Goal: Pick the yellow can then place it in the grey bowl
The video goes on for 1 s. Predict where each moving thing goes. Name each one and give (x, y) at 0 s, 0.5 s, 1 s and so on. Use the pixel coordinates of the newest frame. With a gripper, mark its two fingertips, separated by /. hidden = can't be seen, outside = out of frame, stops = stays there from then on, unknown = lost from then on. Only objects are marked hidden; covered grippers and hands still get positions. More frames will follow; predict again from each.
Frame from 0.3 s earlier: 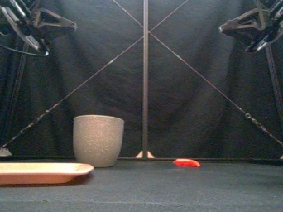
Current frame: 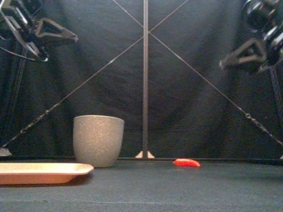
right gripper: (221, 64)/(222, 67) (245, 112)/(248, 115) (269, 130)/(264, 128)

